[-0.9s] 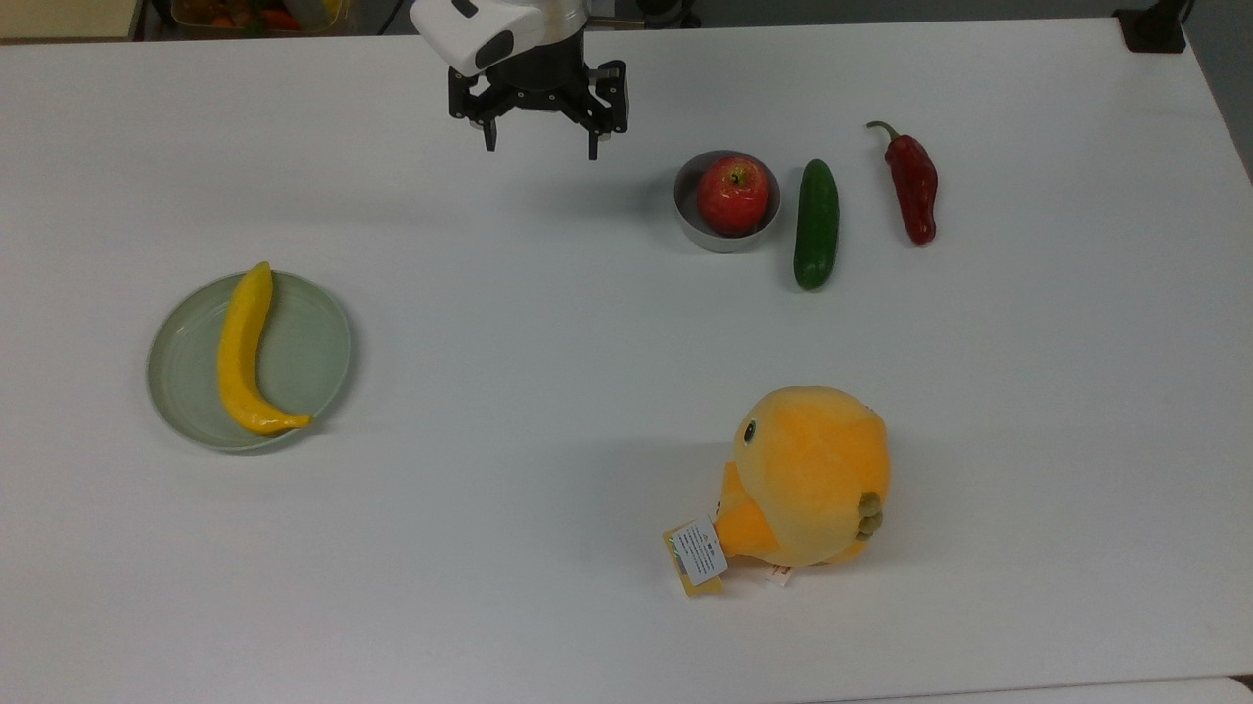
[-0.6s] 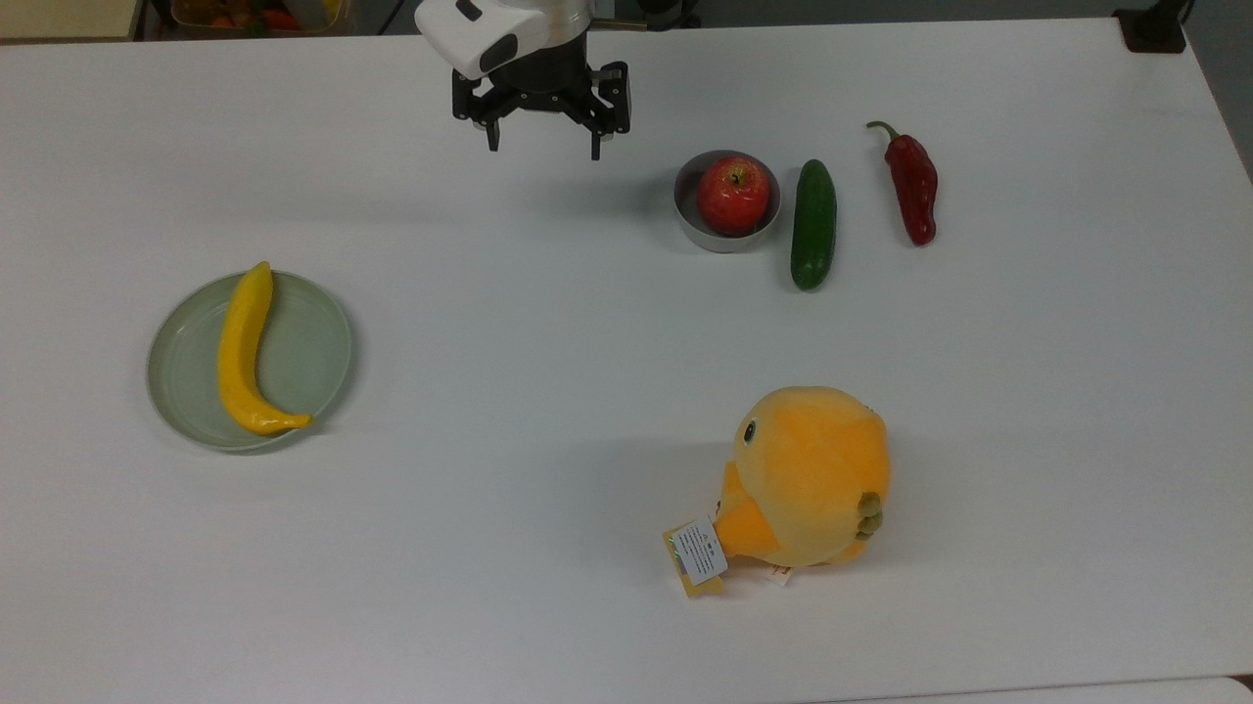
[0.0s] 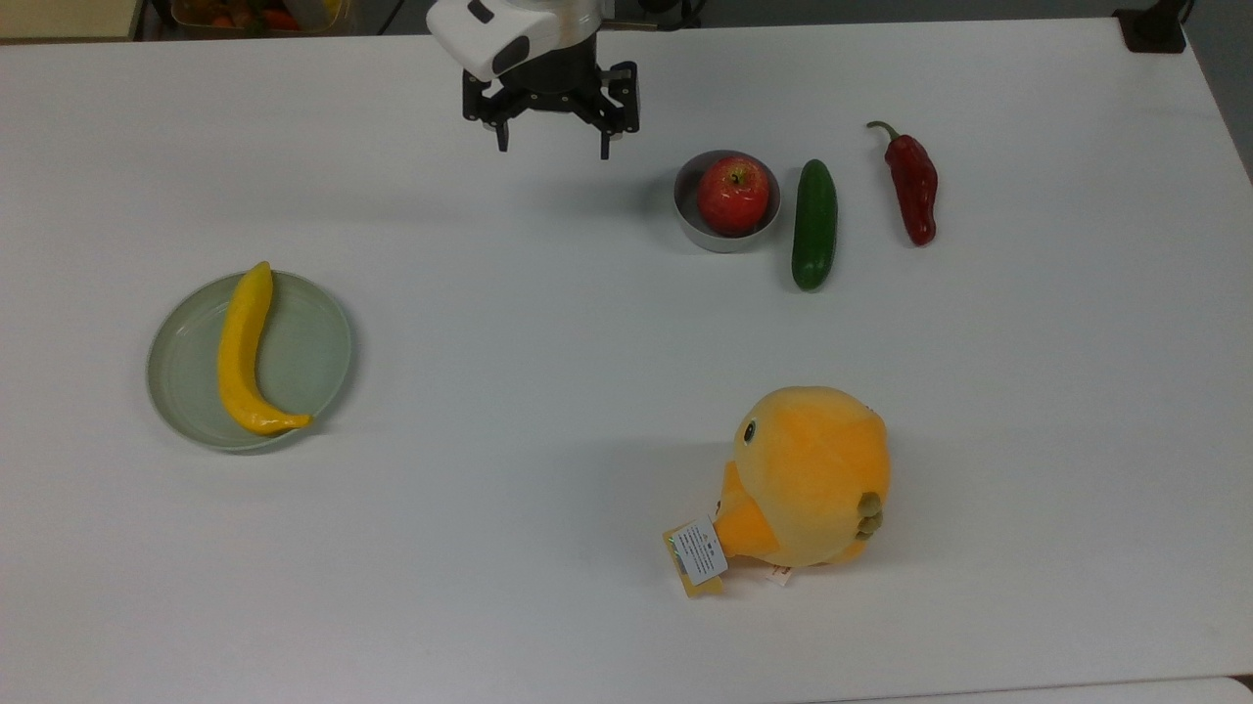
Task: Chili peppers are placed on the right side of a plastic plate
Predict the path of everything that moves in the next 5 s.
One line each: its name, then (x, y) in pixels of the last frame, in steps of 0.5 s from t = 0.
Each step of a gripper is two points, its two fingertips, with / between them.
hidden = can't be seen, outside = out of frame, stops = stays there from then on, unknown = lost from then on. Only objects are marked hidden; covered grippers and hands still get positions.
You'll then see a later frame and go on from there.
red chili pepper: (912, 186) (912, 186) (912, 186) (912, 186) (912, 186) (912, 186) (919, 189) (903, 212) (821, 249) (680, 275) (464, 289)
gripper: (508, 143)/(600, 151) (605, 142)/(696, 151) (741, 146)/(832, 154) (883, 119)/(969, 119) (891, 155)/(970, 158) (884, 179)/(960, 181) (905, 193)/(934, 193) (900, 208)/(931, 209) (811, 254)/(846, 259) (670, 274)/(704, 280) (443, 286)/(479, 292)

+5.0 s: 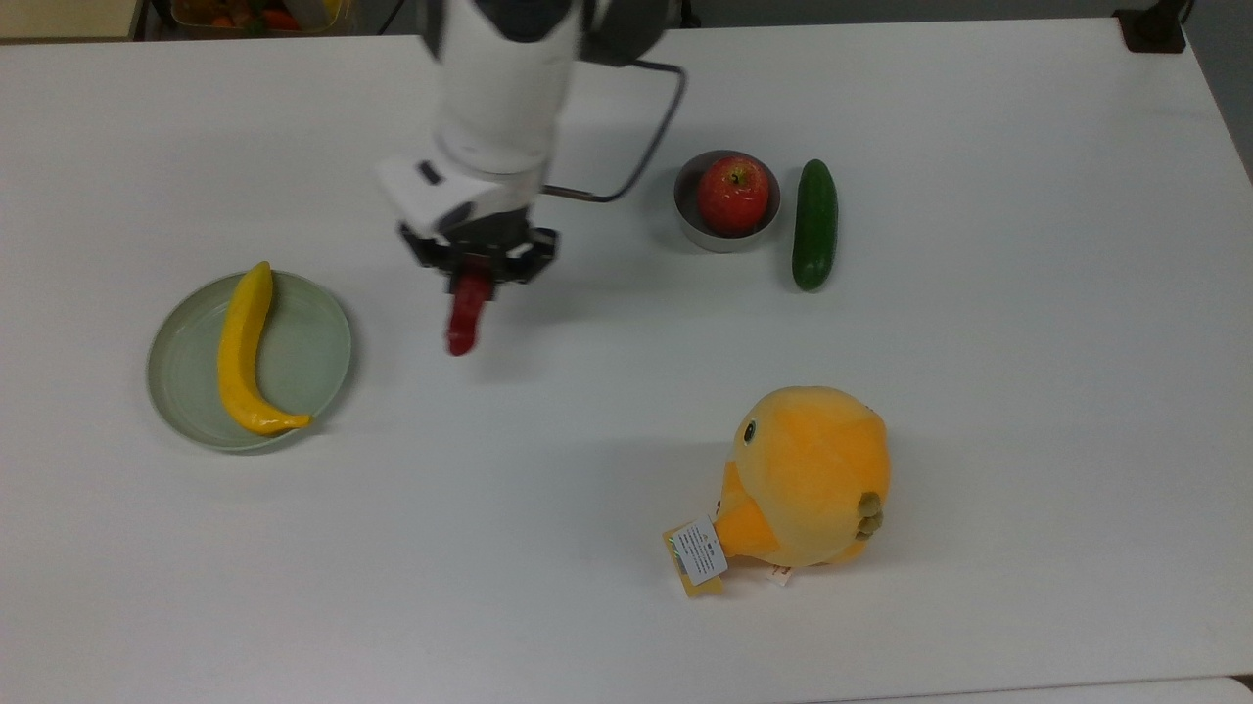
red chili pepper: (472, 289) (286, 288) (177, 294) (102, 318) (105, 344) (112, 361) stops
gripper: (453, 287)/(489, 293) (270, 283)/(309, 290) (153, 284)/(191, 292) (78, 321)/(116, 330) (82, 346)/(122, 354) (62, 346)/(143, 363) (38, 340)/(123, 362) (19, 299)/(110, 325) (136, 264)/(224, 290) (293, 232)/(393, 255) (441, 165)/(541, 174)

